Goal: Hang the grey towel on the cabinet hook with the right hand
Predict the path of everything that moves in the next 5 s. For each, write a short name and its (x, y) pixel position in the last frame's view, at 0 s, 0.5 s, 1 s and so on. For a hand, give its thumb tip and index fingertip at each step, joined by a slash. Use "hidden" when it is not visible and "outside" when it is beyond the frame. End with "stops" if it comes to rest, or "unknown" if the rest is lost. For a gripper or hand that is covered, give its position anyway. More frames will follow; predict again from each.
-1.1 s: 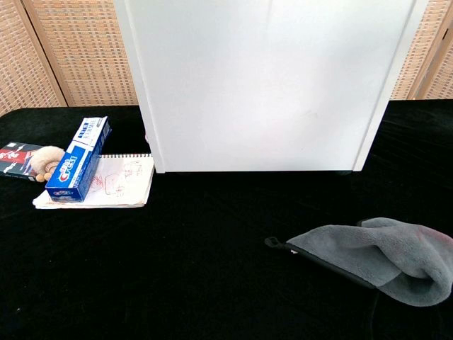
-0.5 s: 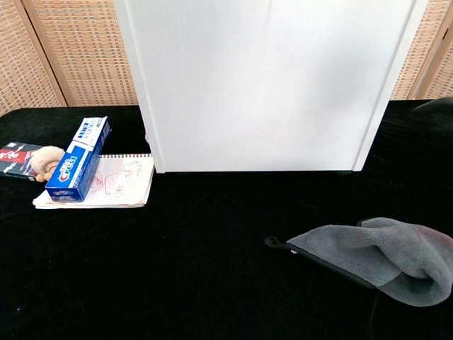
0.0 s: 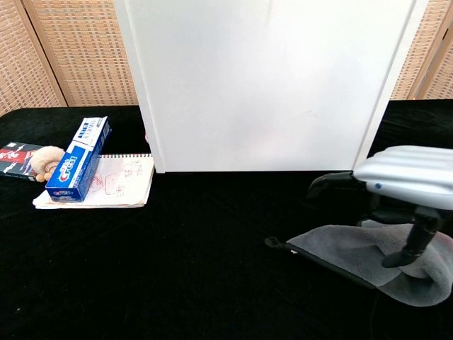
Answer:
grey towel: (382, 256) (382, 256) (383, 257) (386, 258) (389, 258) (393, 255) (389, 211) (362, 131) (366, 97) (352, 99) (344, 102)
right robot hand: (383, 263)/(309, 196) (366, 280)/(298, 225) (364, 287)/(306, 234) (367, 289)/(316, 237) (357, 268)/(323, 234) (350, 246)/(331, 227) (344, 180)/(331, 159) (356, 54)/(347, 28) (359, 10)/(351, 0) (340, 10)/(336, 0) (328, 13)/(326, 0)

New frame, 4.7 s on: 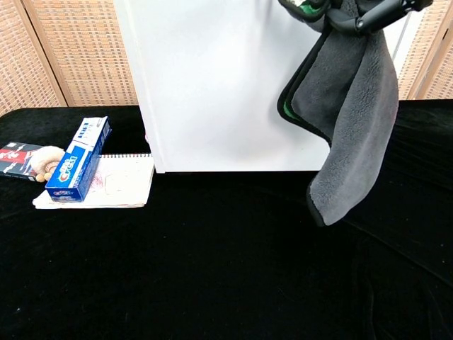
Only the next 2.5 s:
grey towel: (344, 103) (343, 100) (346, 102) (350, 107) (290, 154) (275, 151)
right robot hand: (328, 16)/(326, 0) (327, 12)/(326, 0) (330, 14)/(329, 0) (334, 24)/(336, 3) (331, 67)/(352, 12) (371, 69)/(393, 10)

